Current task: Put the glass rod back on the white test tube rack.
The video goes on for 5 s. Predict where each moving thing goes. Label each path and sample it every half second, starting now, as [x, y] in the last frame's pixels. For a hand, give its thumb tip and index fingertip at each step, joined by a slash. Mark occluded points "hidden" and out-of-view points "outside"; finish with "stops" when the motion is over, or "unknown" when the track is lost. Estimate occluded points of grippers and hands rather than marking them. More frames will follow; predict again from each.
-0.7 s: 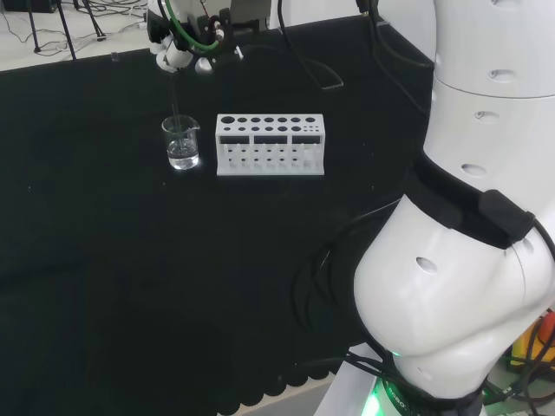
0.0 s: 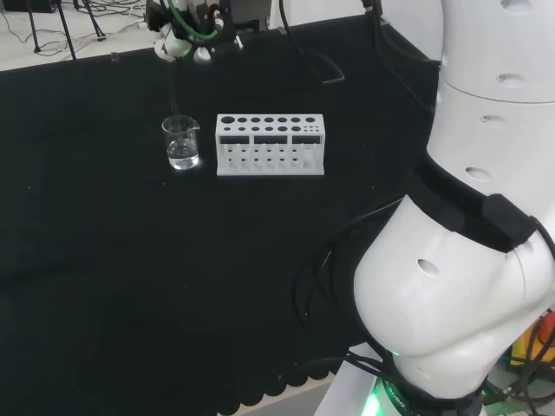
clear glass rod: [173, 96] [195, 79] [216, 63] [236, 51] [252, 61] [252, 70] [252, 75] [255, 79] [255, 83] [253, 96] [257, 108]
five-fingered robot hand: [173, 56]/[162, 54] [195, 38]/[184, 36] [217, 20]/[207, 19] [238, 8]/[228, 7] [255, 19]/[245, 16] [254, 28]/[245, 26] [255, 34]/[245, 33] [258, 40]/[249, 39] [258, 43]/[249, 42] [256, 56]/[246, 55] [260, 69]/[251, 68]

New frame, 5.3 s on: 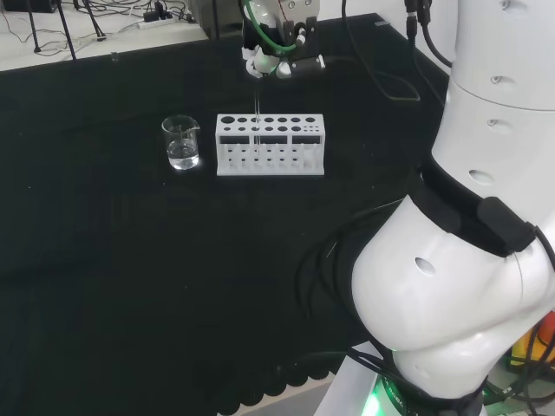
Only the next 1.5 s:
five-fingered robot hand: [262, 72]/[252, 72] [259, 73]/[249, 73] [260, 74]/[246, 60] [262, 75]/[243, 43]

